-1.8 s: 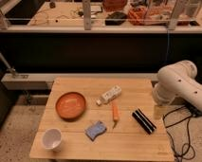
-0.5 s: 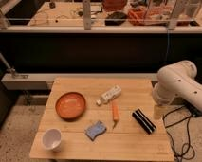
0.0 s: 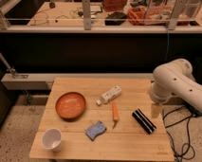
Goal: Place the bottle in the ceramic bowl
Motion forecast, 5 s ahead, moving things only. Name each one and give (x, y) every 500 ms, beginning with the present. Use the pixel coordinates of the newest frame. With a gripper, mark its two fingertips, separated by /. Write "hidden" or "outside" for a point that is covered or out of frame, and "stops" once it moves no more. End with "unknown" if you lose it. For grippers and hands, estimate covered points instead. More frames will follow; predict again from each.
robot's right gripper: (152, 115)/(146, 92) (145, 110)/(137, 89) (140, 106)/(132, 86) (137, 104)/(128, 84) (134, 102)/(125, 83) (131, 100)/(122, 82) (129, 99)/(119, 81) (127, 97)/(117, 81) (124, 97)/(113, 81) (122, 97)/(111, 82) (120, 98)/(108, 83)

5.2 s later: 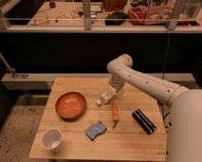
robot's right gripper: (119, 98)/(107, 84) (118, 99)/(106, 85) (117, 99)/(105, 85) (115, 99)/(104, 85) (114, 99)/(102, 86) (113, 100)/(101, 86) (112, 100)/(101, 86) (111, 101)/(100, 87) (111, 101)/(99, 88) (110, 102)/(99, 89) (108, 101)/(100, 92)

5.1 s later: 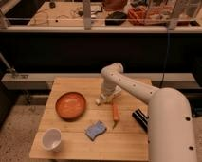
clear plastic bottle with white label: (109, 95) (107, 95) (104, 93) (96, 91) (92, 90) (88, 91) (84, 91) (83, 91) (83, 92) stops
robot's right gripper: (108, 101)/(99, 92) (104, 98)/(99, 93) (99, 93)/(98, 92) (91, 91)/(90, 90) (87, 91)/(86, 90) (84, 91)/(83, 90) (81, 91)/(80, 91) (80, 92)/(79, 91) (79, 92)/(78, 91) stops

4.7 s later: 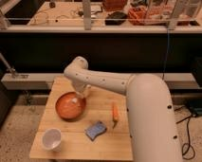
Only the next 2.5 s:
clear plastic bottle with white label: (82, 92) (81, 92) (80, 93) (79, 93) (79, 94) (78, 94)
robot's right gripper: (79, 92)/(78, 91) (78, 93)/(77, 92) (77, 93)/(76, 92) (77, 93)/(76, 93) (77, 94)/(74, 93) (78, 95)/(72, 92)

